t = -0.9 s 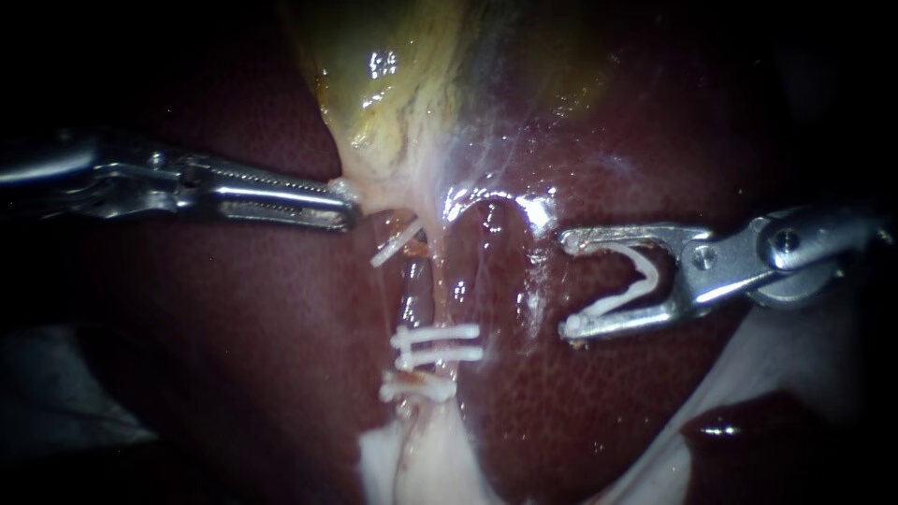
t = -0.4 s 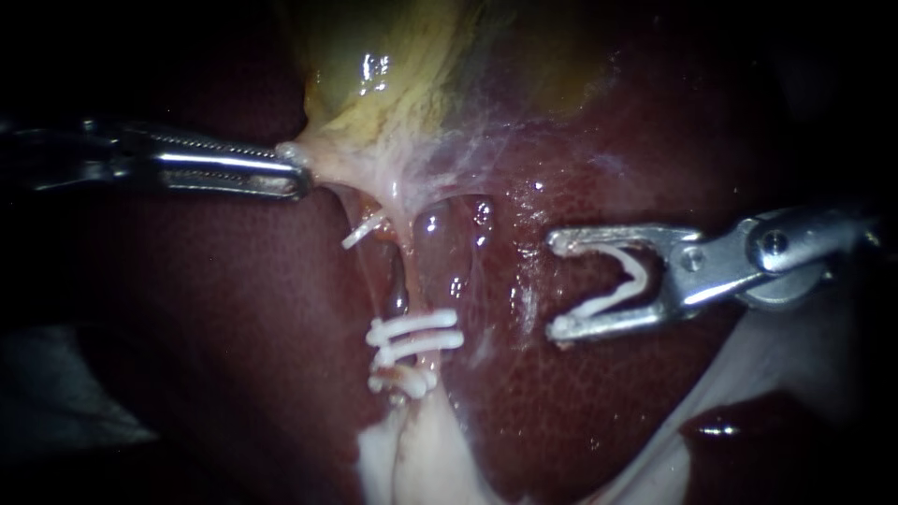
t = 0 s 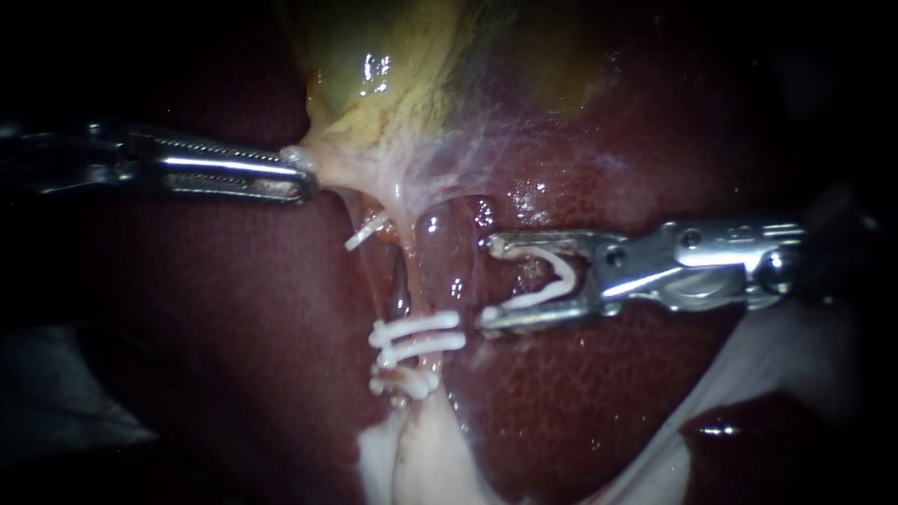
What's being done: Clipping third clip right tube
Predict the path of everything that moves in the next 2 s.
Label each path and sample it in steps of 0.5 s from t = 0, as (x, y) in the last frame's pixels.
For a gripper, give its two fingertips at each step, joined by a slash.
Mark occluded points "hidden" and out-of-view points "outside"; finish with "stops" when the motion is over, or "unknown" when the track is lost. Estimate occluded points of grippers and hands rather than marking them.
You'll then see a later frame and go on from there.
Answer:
white surgical clip: (537, 279) (460, 269) (410, 276) (398, 271) (398, 264)
right gripper: (487, 243)/(480, 321) (422, 240)/(401, 303) (365, 251)/(359, 307) (345, 248)/(349, 300) (344, 260)/(347, 279)

